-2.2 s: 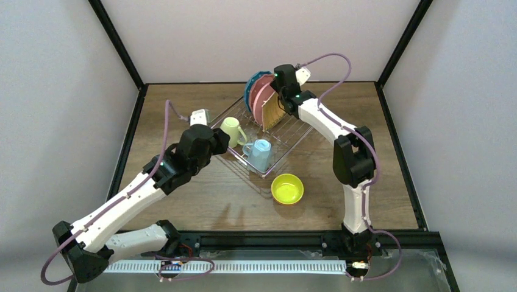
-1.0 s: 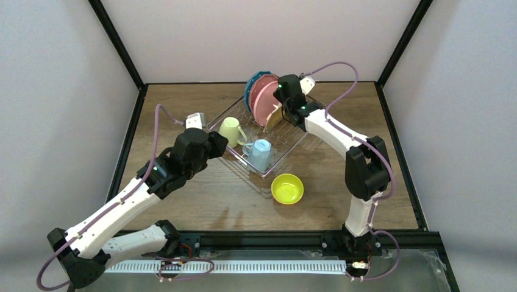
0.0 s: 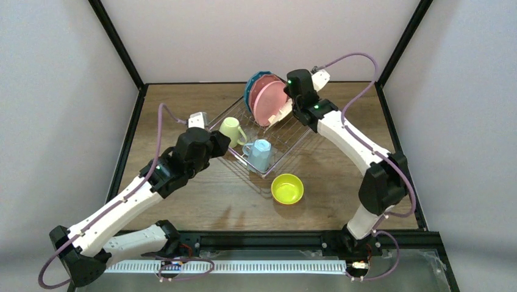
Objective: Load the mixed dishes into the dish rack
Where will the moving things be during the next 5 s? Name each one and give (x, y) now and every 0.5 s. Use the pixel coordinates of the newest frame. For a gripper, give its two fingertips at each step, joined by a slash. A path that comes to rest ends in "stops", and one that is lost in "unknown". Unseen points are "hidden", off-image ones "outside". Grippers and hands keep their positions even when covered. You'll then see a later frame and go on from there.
left gripper: (221, 148)/(226, 142) (227, 146)/(232, 139) (232, 142)/(237, 136) (235, 140)/(240, 134) (237, 139)/(242, 132) (239, 138)/(243, 131) (239, 138)/(244, 131) (239, 138)/(244, 131) (238, 148)/(243, 141) (250, 179)/(255, 172) (261, 188)/(265, 181)
right gripper: (288, 100)/(292, 103) (288, 104)/(292, 107) (284, 104)/(288, 107) (281, 101)/(285, 104) (278, 100)/(282, 103) (279, 101)/(283, 104) (280, 101)/(286, 105) (282, 99)/(288, 104) (291, 104)/(297, 110) (304, 138)/(310, 145) (303, 157)/(309, 164)

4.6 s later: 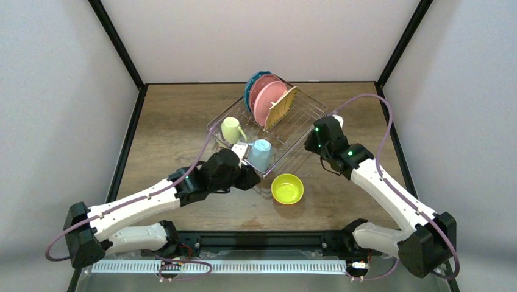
left gripper: (253, 185)/(258, 178) (263, 189)/(267, 182) (273, 194)/(276, 186) (275, 195)/(279, 188) stops
right gripper: (306, 144)/(313, 152) (302, 160)/(308, 167) (298, 176)/(304, 182) (297, 182)/(303, 187) (297, 184)/(304, 187) (297, 183)/(304, 186) stops

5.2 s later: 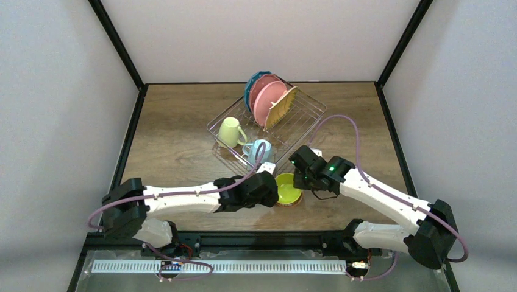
lime green bowl: (287, 188) (287, 187) (288, 187) (288, 187) (288, 185) (285, 171) (279, 143) (279, 123) (279, 116) stops
left gripper: (274, 198)/(278, 192) (276, 198)/(280, 192) (276, 196)/(280, 191) (274, 191)/(278, 188) (274, 189)/(277, 186) (272, 175)/(276, 172) (269, 147)/(273, 143) (270, 127)/(273, 123) (269, 120)/(273, 116) (271, 118)/(274, 113) (273, 118)/(276, 113)
right gripper: (296, 182)/(301, 184) (297, 182)/(303, 184) (299, 183)/(305, 185) (300, 186)/(305, 188) (300, 180)/(305, 183) (299, 171)/(305, 176) (306, 164)/(311, 171) (312, 162)/(316, 168) (315, 162)/(320, 168) (317, 160)/(322, 166) (318, 157)/(322, 164)

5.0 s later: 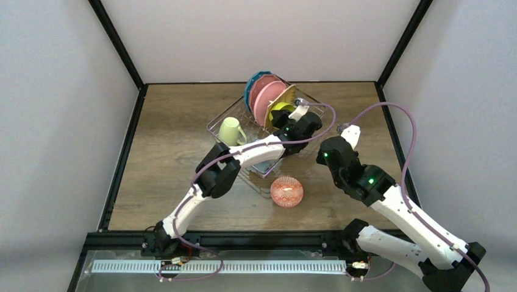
left gripper: (273, 118)/(276, 113) (273, 120)/(276, 115) (274, 118)/(277, 113) (275, 118)/(278, 113) (275, 117)/(278, 112) (273, 118)/(276, 113) (271, 119)/(274, 114) (270, 119)/(274, 114) (267, 116)/(275, 111) (272, 111)/(280, 105) (277, 105)/(284, 99)
right gripper: (317, 157)/(322, 164) (319, 156)/(324, 163) (319, 165)/(325, 171) (321, 168)/(326, 173) (322, 168)/(328, 173) (322, 165)/(328, 171) (321, 162)/(326, 168) (320, 158)/(326, 164) (317, 139)/(323, 144) (309, 131)/(315, 137) (301, 124)/(307, 130)

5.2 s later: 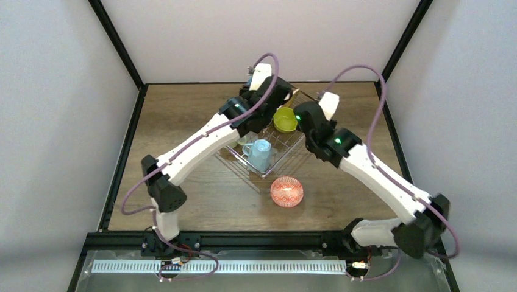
left gripper: (279, 103)/(286, 97) (268, 111)/(274, 105) (266, 112)/(273, 106) (266, 112)/(272, 107) (266, 113)/(273, 108) (267, 115)/(273, 109) (267, 115)/(273, 109) (267, 115)/(273, 109) (265, 116)/(272, 110) (263, 119)/(269, 114) (262, 120)/(269, 114)
right gripper: (297, 121)/(304, 127) (290, 104)/(296, 108) (284, 92)/(291, 95) (281, 89)/(287, 92) (280, 89)/(287, 92) (279, 90)/(286, 93) (280, 90)/(287, 93) (281, 90)/(288, 93) (279, 107)/(286, 110) (277, 119)/(284, 123) (275, 123)/(281, 127)

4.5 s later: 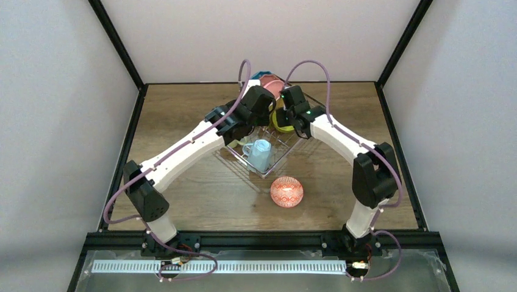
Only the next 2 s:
right gripper: (277, 119)/(284, 123) (275, 123)/(281, 127) (273, 126)/(279, 130) stops

